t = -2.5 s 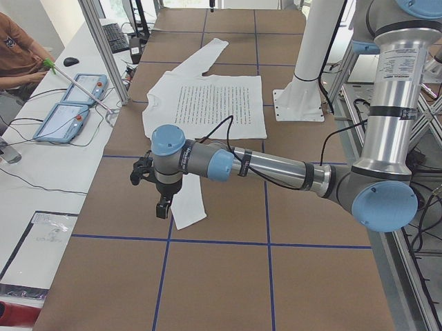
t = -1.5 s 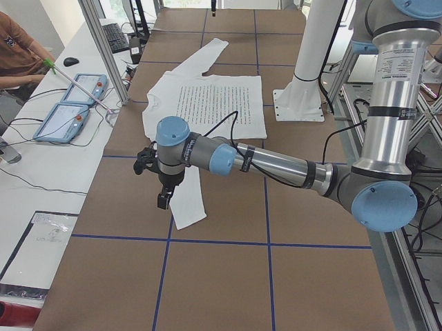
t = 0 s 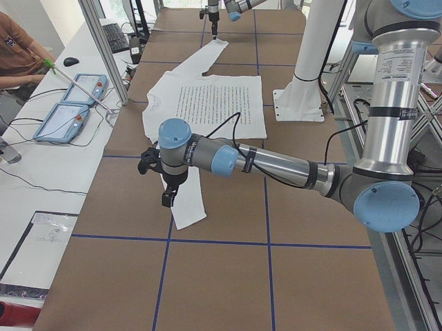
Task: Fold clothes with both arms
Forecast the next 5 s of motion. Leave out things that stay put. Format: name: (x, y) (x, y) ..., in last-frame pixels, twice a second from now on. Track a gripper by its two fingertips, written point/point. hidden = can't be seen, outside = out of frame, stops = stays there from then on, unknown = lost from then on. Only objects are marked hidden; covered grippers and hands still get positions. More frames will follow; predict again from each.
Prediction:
robot's left gripper: (170, 204)/(180, 183) (170, 203)/(180, 182) (172, 202)/(182, 181) (172, 201)/(182, 180) (172, 200)/(182, 180) (173, 201)/(183, 180) (173, 200)/(183, 180) (173, 200)/(183, 179) (173, 200)/(183, 179) (178, 196)/(189, 177) (174, 208)/(184, 189)
robot's right gripper: (215, 40)/(216, 36) (215, 41)/(216, 39) (215, 40)/(215, 40) (209, 40)/(209, 40) (193, 58)/(193, 58) (177, 78)/(177, 78) (186, 98)/(187, 98) (189, 103)/(190, 103) (184, 108)/(187, 108) (183, 102)/(193, 100) (189, 70)/(198, 69)

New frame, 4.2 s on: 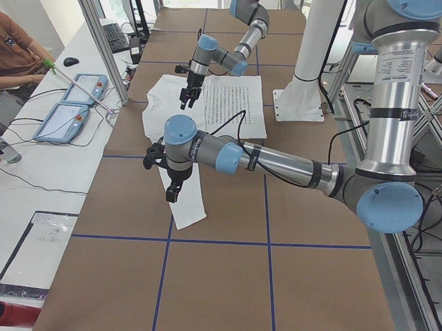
robot's left gripper: (175, 199)/(185, 179) (179, 200)/(189, 181) (171, 214)/(180, 195) (170, 225)/(176, 208) (175, 230)/(180, 215) (179, 229)/(184, 217) (181, 227)/(183, 219) (181, 221)/(181, 221) (182, 227)/(184, 221) stops
robot's right gripper: (182, 110)/(189, 108) (186, 87)/(196, 86) (192, 55)/(199, 53) (197, 38)/(202, 35) stops

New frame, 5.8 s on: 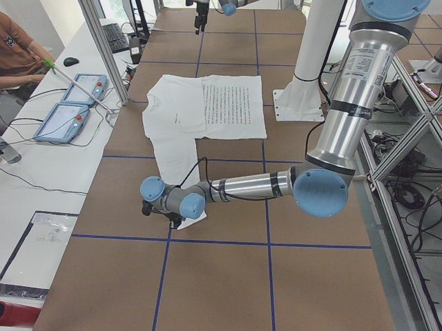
white long-sleeved printed shirt: (196, 124) (196, 124) (196, 124) (196, 124) (196, 124) (196, 124) (196, 123) (198, 118) (200, 111) (204, 106) (204, 106)
robot's left gripper: (184, 220)/(184, 220) (180, 226)/(181, 220) (177, 227)/(179, 215) (181, 229)/(183, 216) (181, 229)/(183, 218) (181, 225)/(182, 221) (178, 206)/(178, 206) (178, 149)/(178, 149) (194, 95)/(194, 94) (201, 68)/(201, 67) (201, 68)/(201, 68)

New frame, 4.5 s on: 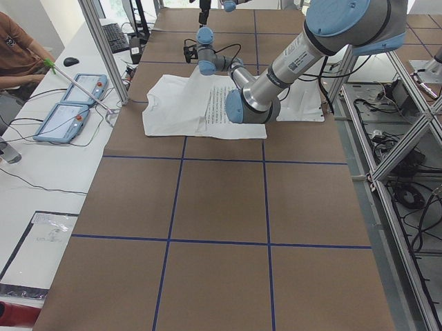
robot's left gripper: (202, 67)/(202, 67) (201, 68)/(201, 68) (201, 72)/(199, 65) (202, 73)/(201, 64) (204, 83)/(203, 74) (205, 91)/(205, 81) (213, 97)/(215, 87) (218, 100)/(219, 90) (219, 103)/(221, 91) stops
robot's right gripper: (201, 29)/(205, 25) (202, 30)/(206, 26) (203, 30)/(207, 26) (203, 29)/(207, 26) (207, 35)/(212, 33) (216, 42)/(222, 40) (229, 54)/(237, 51) (245, 66)/(253, 64) (255, 74)/(263, 70) (257, 79)/(264, 75) (257, 79)/(263, 75)

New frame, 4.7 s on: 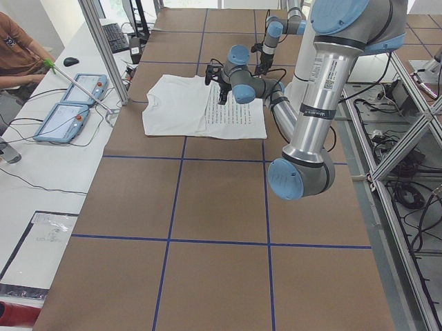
robot's left gripper: (219, 104)/(221, 93) (220, 105)/(221, 93) (220, 105)/(221, 94) (220, 106)/(221, 94) (220, 106)/(222, 94) (234, 115)/(233, 104) (258, 131)/(254, 122) (268, 137)/(265, 129) (268, 138)/(265, 131) (268, 139)/(265, 133) (267, 138)/(266, 135)

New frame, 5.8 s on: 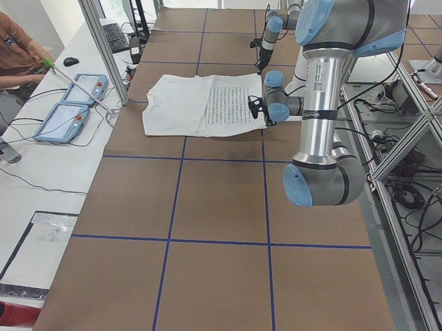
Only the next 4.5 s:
white long-sleeved printed shirt: (204, 105) (208, 104) (210, 103) (202, 103) (194, 103) (189, 103) (187, 103) stops
robot's left gripper: (267, 125)/(267, 125) (272, 118)/(272, 118) (272, 107)/(272, 107) (237, 98)/(237, 98) (201, 107)/(201, 107) (178, 115)/(178, 115) (168, 123)/(168, 123) (166, 124)/(166, 124) (164, 126)/(164, 122) (162, 127)/(162, 121)
robot's right gripper: (259, 75)/(259, 75) (268, 71)/(268, 71) (262, 66)/(263, 66) (237, 61)/(237, 61) (207, 60)/(207, 60) (185, 62)/(185, 62) (175, 66)/(175, 66) (174, 68)/(174, 68) (170, 68)/(176, 65) (183, 68)/(190, 65)

